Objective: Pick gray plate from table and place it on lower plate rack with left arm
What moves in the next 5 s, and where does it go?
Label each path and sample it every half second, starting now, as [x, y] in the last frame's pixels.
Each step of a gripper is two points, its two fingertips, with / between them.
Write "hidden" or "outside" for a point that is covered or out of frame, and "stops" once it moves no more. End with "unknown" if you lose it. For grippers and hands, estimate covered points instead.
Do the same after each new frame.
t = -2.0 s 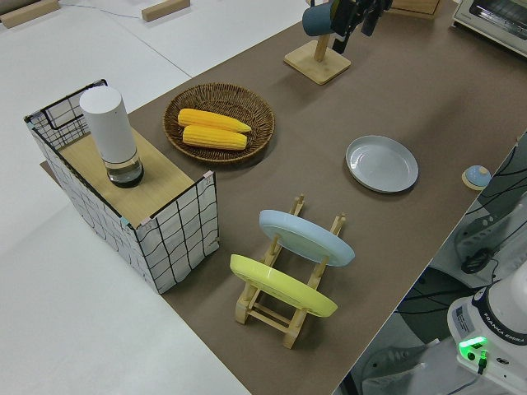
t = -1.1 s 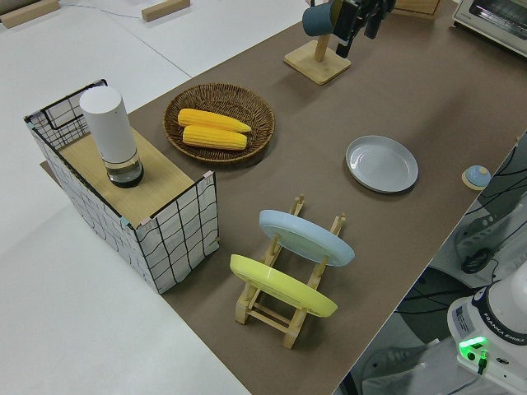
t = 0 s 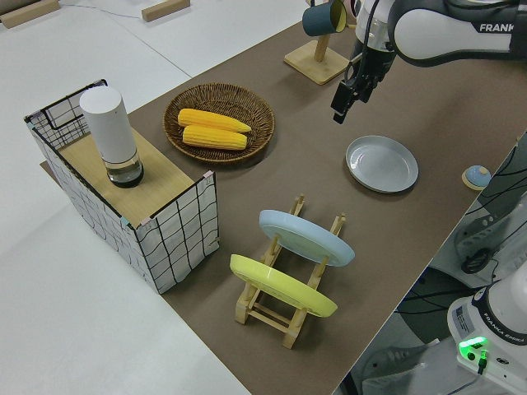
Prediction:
gray plate: [382, 164] [382, 164] [382, 164] [382, 164] [383, 163] [385, 162] [386, 159] [380, 151] [376, 149] [376, 147] [379, 144]
robot gripper: [338, 122]/[363, 101] [339, 145]/[362, 125] [345, 160]/[367, 140] [349, 167]/[370, 148] [349, 171]/[370, 152] [351, 171]/[370, 154] [352, 171]/[370, 155] [355, 169]/[367, 156] [355, 168]/[361, 161] [357, 164]/[361, 159] [363, 157]/[366, 152]

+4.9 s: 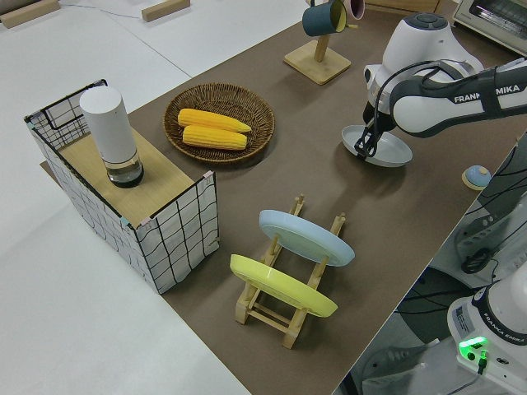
gray plate: [377, 146] [384, 138] [391, 126] [397, 93] [380, 91] [364, 90] [348, 97] [334, 118] [328, 143] [324, 169] [321, 187]
robot gripper: [361, 159]/[364, 154] [368, 150]/[371, 145] [375, 138]/[379, 132] [380, 103]/[384, 98] [366, 96]/[369, 91] [351, 90]/[355, 85] [337, 91]/[341, 87] [324, 104]/[328, 100] [320, 128]/[324, 124] [319, 155]/[322, 151] [318, 173]/[322, 169]

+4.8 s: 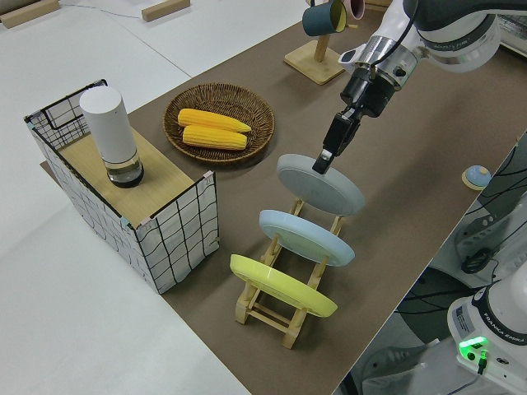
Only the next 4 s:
gray plate: [321, 184] [321, 190] [322, 196] [322, 200] stops
robot gripper: [318, 171]/[321, 167] [319, 177]/[322, 173] [320, 183]/[324, 178] [322, 177]/[325, 172] [323, 148]/[328, 141] [325, 118]/[331, 110] [332, 93]/[342, 82] [345, 71]/[361, 58] [358, 49]/[380, 33]

